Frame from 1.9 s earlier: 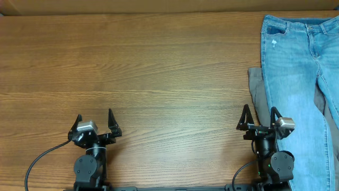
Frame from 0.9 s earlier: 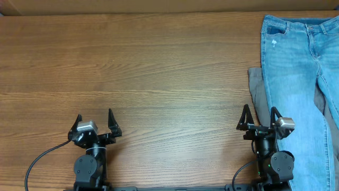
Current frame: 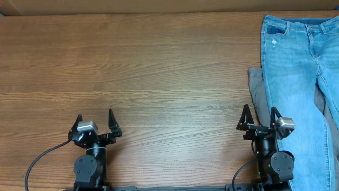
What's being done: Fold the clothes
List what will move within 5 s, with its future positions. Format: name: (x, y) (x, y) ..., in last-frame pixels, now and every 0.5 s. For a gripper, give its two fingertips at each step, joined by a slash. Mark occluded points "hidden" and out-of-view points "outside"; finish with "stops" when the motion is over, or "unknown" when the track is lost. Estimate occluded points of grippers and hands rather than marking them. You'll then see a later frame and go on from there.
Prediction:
light blue jeans: (303, 95) (303, 95) (303, 95) (303, 95) (303, 95) (303, 95) (303, 95) (303, 95) (306, 95) (304, 95) (210, 122)
robot's left gripper: (82, 115)/(110, 110) (86, 105)/(116, 106) (78, 105)/(112, 107) (94, 92)/(124, 90) (105, 93)/(133, 92) (108, 96)/(135, 94) (108, 98)/(135, 96) (108, 99)/(135, 96) (108, 102)/(135, 99) (100, 98)/(129, 95) (30, 94)/(77, 88)
robot's right gripper: (246, 106)/(272, 108) (236, 110)/(261, 105) (238, 103)/(265, 102) (218, 92)/(243, 95) (250, 63)/(274, 74) (262, 56)/(281, 68) (260, 66)/(274, 74) (265, 77)/(268, 79) (281, 65)/(281, 65) (278, 30)/(278, 30) (155, 90)/(181, 74)

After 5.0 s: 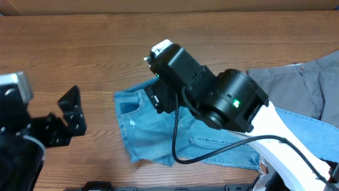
light blue jeans: (210, 122) (209, 120) (209, 120) (209, 120) (209, 120) (213, 108) (154, 77) (148, 75) stops
robot's left gripper: (30, 94)/(77, 88) (76, 83)/(113, 82) (157, 61)/(178, 72) (176, 56)/(194, 70) (187, 65)/(191, 68) (173, 36)/(173, 36) (2, 9)/(40, 6) outside/(32, 7) (10, 40)/(49, 33) (24, 49)/(59, 42) (24, 48)/(59, 42)
robot's right gripper: (155, 90)/(181, 74) (195, 69)/(233, 61) (210, 72)/(249, 67) (214, 81)/(253, 75) (217, 86)/(255, 80) (215, 89)/(253, 83) (213, 91)/(251, 85) (212, 91)/(252, 85) (186, 89)/(223, 83) (160, 96)/(191, 91) (171, 114)/(194, 110)

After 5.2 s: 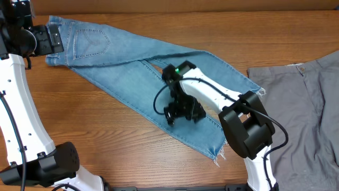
light blue jeans: (148, 75) (148, 76) (147, 77) (148, 78) (150, 79) (152, 80) (155, 80) (157, 81) (157, 81) (155, 83) (144, 95)
robot's left gripper: (24, 48)/(59, 41) (24, 47)/(59, 41) (24, 47)/(59, 40) (24, 47)/(59, 41) (25, 50)/(60, 43) (36, 59)/(68, 52) (43, 68)/(73, 61) (42, 69)/(72, 62) (52, 75)/(78, 69) (87, 81)/(87, 81) (51, 104)/(51, 104)
robot's right gripper: (173, 128)/(195, 123) (179, 138)/(194, 133) (177, 143)/(194, 135) (183, 146)/(184, 146) (217, 136)/(217, 136) (222, 116)/(236, 121) (203, 116)/(222, 117) (189, 109)/(193, 110) (172, 114)/(180, 115) (172, 107)/(181, 107) (174, 110)/(183, 110)

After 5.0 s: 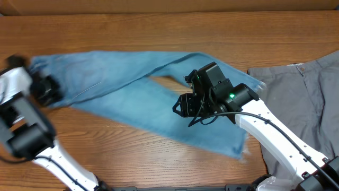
light blue jeans: (147, 93) (119, 104) (130, 99) (131, 98) (131, 98) (132, 97) (133, 99) stops
robot's left gripper: (56, 101)/(57, 101) (33, 120)/(34, 119) (47, 102)/(52, 94) (16, 89)/(33, 72) (21, 90)/(38, 73) (22, 91)/(39, 74) (26, 94)/(42, 77) (40, 114)/(56, 97) (50, 132)/(60, 119) (45, 125)/(54, 114) (48, 121)/(48, 120)
robot's right gripper: (174, 110)/(183, 110) (187, 100)/(200, 102) (227, 74)/(240, 83) (236, 70)/(248, 79) (237, 69)/(243, 73) (241, 71)/(241, 71) (251, 71)/(251, 71) (252, 78)/(252, 78) stops

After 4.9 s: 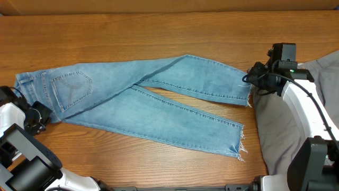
light blue jeans: (134, 101) (135, 101) (132, 101) (127, 106) (122, 110) (115, 117) (109, 118) (109, 118) (110, 119) (109, 122) (108, 126)
robot's left gripper: (48, 121)/(48, 120) (35, 100)/(35, 100) (11, 73)/(11, 73) (1, 76)/(1, 76) outside outside outside outside outside outside outside
robot's right gripper: (253, 77)/(253, 77) (253, 77)/(253, 77) (256, 76)/(256, 76) (257, 95)/(257, 95) (256, 116)/(256, 116) (256, 137)/(256, 138) (234, 121)/(245, 129) (225, 131)/(233, 138) (232, 136)/(232, 136) (239, 140)/(239, 141) (235, 160)/(235, 160)

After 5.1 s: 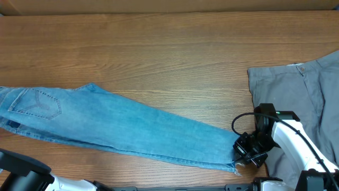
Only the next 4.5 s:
robot's left gripper: outside outside outside outside (12, 89)/(20, 80) (54, 97)/(68, 89) (54, 115)/(69, 103) (50, 117)/(67, 103) stops
robot's right gripper: (234, 162)/(234, 162) (229, 168)/(229, 169) (226, 175)/(233, 182) (226, 175)/(233, 182) (222, 148)/(230, 157) (225, 157)/(235, 169) (227, 152)/(235, 161) (227, 147)/(237, 156) (230, 148)/(242, 160) (224, 147)/(225, 148)

